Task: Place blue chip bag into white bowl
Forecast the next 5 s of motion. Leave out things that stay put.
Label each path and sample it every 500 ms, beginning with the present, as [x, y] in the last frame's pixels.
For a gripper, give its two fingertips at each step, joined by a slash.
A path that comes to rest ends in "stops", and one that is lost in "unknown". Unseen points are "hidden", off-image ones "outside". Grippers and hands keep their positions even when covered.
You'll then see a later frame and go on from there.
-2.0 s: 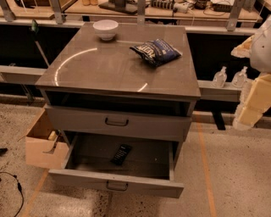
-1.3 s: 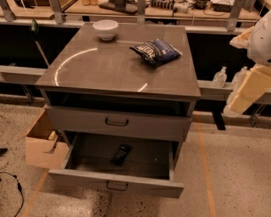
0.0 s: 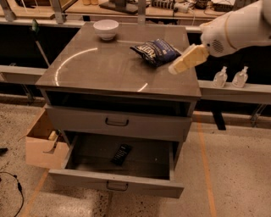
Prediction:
blue chip bag: [156, 53] [156, 53] [156, 53] [156, 53] [156, 53] [156, 53] [156, 53] [155, 51] [152, 49] [149, 45] [144, 33]
robot gripper with yellow fingers: [171, 70]/[200, 27] [167, 64]/[200, 24] [163, 64]/[196, 25] [156, 64]/[188, 27] [147, 64]/[178, 30] [142, 63]/[171, 33] [140, 64]/[167, 36] [143, 59]/[161, 40] [143, 53]/[156, 42] [143, 44]/[151, 38] [140, 28]/[147, 24]

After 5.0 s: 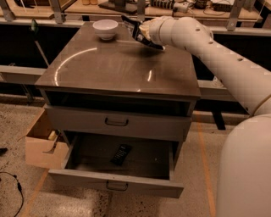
blue chip bag: [144, 33] [138, 18] [131, 6] [125, 3] [120, 3] [113, 4] [105, 4] [100, 6] [102, 8] [101, 12] [97, 18]
robot gripper with yellow fingers: [140, 28]/[147, 24] [135, 14]/[141, 10] [129, 3]/[135, 0] [122, 0]/[129, 0] [116, 0]/[123, 0] [107, 1]/[114, 0] [97, 2]/[105, 0] [93, 4]/[101, 1] [93, 6]/[101, 3] [92, 9]/[101, 6] [87, 16]/[99, 9]

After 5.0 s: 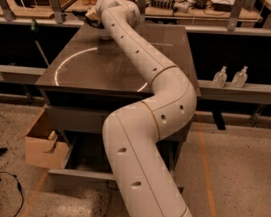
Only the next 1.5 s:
robot gripper with yellow fingers: [87, 16]/[99, 9] [88, 21]/[99, 5] [96, 19]/[100, 5] [115, 15]/[120, 1]

